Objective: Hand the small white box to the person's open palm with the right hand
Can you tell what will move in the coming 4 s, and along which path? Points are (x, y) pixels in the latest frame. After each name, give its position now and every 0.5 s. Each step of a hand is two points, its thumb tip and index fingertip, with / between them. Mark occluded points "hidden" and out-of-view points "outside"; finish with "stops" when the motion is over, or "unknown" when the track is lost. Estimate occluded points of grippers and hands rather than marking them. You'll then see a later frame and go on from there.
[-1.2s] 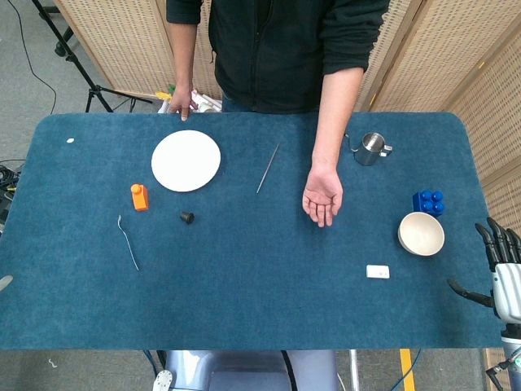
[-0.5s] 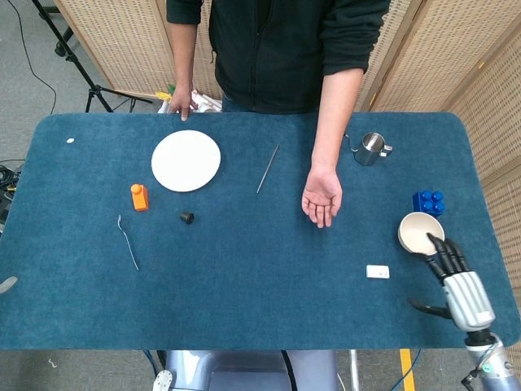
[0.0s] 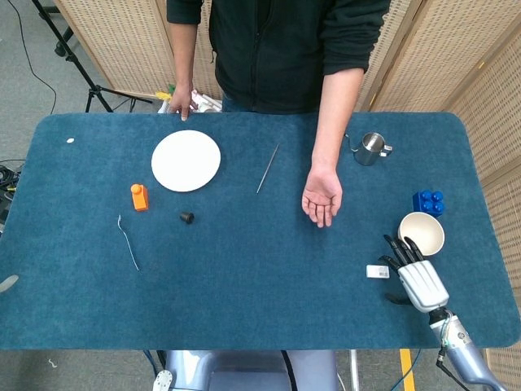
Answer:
small white box: (378, 271) (378, 271) (377, 270) (377, 267) (380, 259) (371, 236) (333, 200) (325, 207) (323, 209)
right robot hand: (386, 295)/(379, 259) (384, 284)/(377, 254) (382, 277)/(376, 256) (382, 273)/(378, 256) (384, 266)/(382, 250) (375, 244)/(375, 227) (337, 208)/(336, 191) (335, 217)/(328, 171) (357, 230)/(356, 173)

